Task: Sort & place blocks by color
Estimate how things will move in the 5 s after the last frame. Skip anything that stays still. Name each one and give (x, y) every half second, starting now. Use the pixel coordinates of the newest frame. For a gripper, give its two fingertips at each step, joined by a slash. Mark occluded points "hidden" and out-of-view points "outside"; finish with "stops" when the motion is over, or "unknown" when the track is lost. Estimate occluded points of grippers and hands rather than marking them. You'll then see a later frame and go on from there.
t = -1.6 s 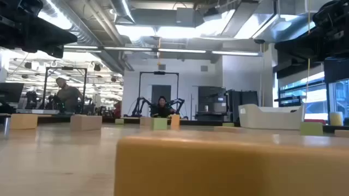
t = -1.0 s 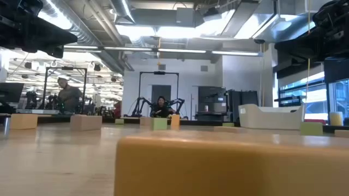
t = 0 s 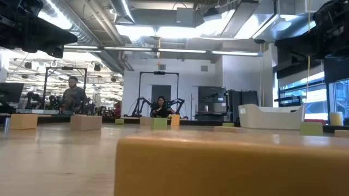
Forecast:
robot's left gripper: (77, 39)/(75, 39) (76, 39)/(76, 39) (76, 39)/(75, 39) (76, 39)/(76, 39) (76, 39)/(75, 39) (76, 39)/(75, 39) (76, 38)/(76, 38) (77, 38)/(75, 38) (76, 38)/(76, 38) (77, 38)/(75, 38) (81, 26)/(80, 26)
robot's right gripper: (274, 42)/(274, 42) (275, 5)/(275, 5) (259, 9)/(259, 9) outside/(268, 2) (250, 17)/(256, 26) (235, 58)/(241, 62) (219, 90)/(226, 92) (220, 114)/(227, 113) (220, 122)/(228, 121) (228, 137)/(234, 136) (225, 133)/(228, 132)

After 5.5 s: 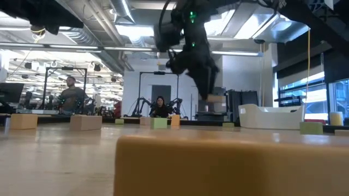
flat wooden block: (215, 99) (213, 75) (233, 83) (249, 95) (264, 107) hidden hidden hidden hidden hidden hidden
robot's left gripper: (85, 24)/(85, 23) (92, 27)/(92, 27) (100, 43)/(100, 43) (106, 41)/(107, 41) (107, 41)/(107, 41) (107, 41)/(108, 41) (108, 40)/(109, 40) (107, 37)/(107, 36) (95, 49)/(95, 49) stops
robot's right gripper: (207, 98)/(210, 98) (208, 75)/(213, 75) (228, 83)/(233, 83) (247, 96)/(252, 97) (259, 109)/(263, 108) (257, 108)/(262, 108) (236, 59)/(240, 61) (245, 9)/(242, 18) (226, 5)/(222, 15) (180, 45)/(177, 50) (168, 91)/(165, 93)

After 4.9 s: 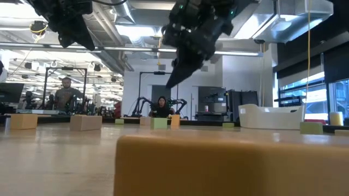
green block: (159, 124) (159, 124) (159, 124) (159, 124) (159, 124) (160, 124) (164, 113) (214, 59) hidden hidden hidden
robot's left gripper: (95, 49)/(95, 49) (95, 49)/(95, 49) (95, 49)/(95, 49) (95, 49)/(95, 49) (95, 49)/(95, 49) (95, 49)/(95, 49) (95, 49)/(95, 49) (92, 47)/(92, 47) (90, 45)/(90, 44) (93, 40)/(92, 39) (94, 39)/(93, 38)
robot's right gripper: (169, 85)/(167, 87) (164, 91)/(163, 92) (164, 91)/(163, 93) (163, 99)/(160, 102) (159, 114)/(155, 114) (159, 125)/(155, 124) (161, 112)/(161, 115) (214, 58)/(213, 63) outside outside outside

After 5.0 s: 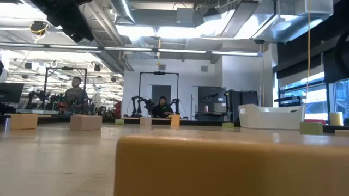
green block: (311, 128) (311, 128) (311, 128) (311, 128) (311, 128) (311, 128) (311, 128) (311, 128) (312, 128) (309, 122) (305, 111)
robot's left gripper: (94, 39)/(93, 38) (94, 38)/(94, 37) (96, 40)/(96, 39) (99, 44)/(99, 43) (101, 46)/(102, 45) (102, 46)/(102, 46) (101, 45)/(102, 45) (104, 41)/(104, 41) stops
robot's right gripper: outside outside outside (271, 7)/(273, 18) (234, 31)/(245, 36) (270, 63)/(279, 66) (296, 105)/(301, 105) (301, 118)/(306, 118) (306, 133)/(310, 131) (305, 133)/(307, 133) (304, 82)/(304, 85)

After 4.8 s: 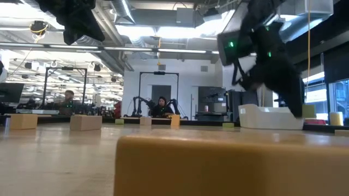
robot's left gripper: (105, 40)/(105, 39) (99, 33)/(99, 33) (99, 32)/(99, 32) (99, 32)/(99, 32) (102, 29)/(101, 29) (102, 28)/(102, 28) (104, 30)/(104, 30) (108, 27)/(107, 27) stops
robot's right gripper: (299, 115)/(301, 115) (340, 43)/(339, 48) outside outside outside outside outside (347, 116)/outside (343, 131)/outside (340, 138)/outside (333, 138)/outside

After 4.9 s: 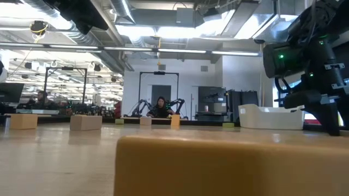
flat wooden block: (347, 133) (328, 130) (300, 115) (268, 90) hidden hidden hidden hidden hidden hidden hidden
robot's left gripper: (108, 28)/(108, 28) (108, 28)/(108, 28) (108, 28)/(108, 28) (108, 28)/(108, 28) (109, 29)/(109, 29) (110, 31)/(110, 31) (110, 33)/(110, 33) (104, 26)/(104, 26) (78, 53)/(78, 53) (80, 57)/(80, 57) (85, 63)/(93, 61)
robot's right gripper: (333, 138)/outside (332, 137)/(343, 136) (278, 112)/(286, 112) (255, 84)/(261, 84) (256, 93)/(262, 92) (257, 108)/(264, 107) (243, 98)/(250, 99) (218, 47)/(222, 52) (208, 22)/(207, 30) stops

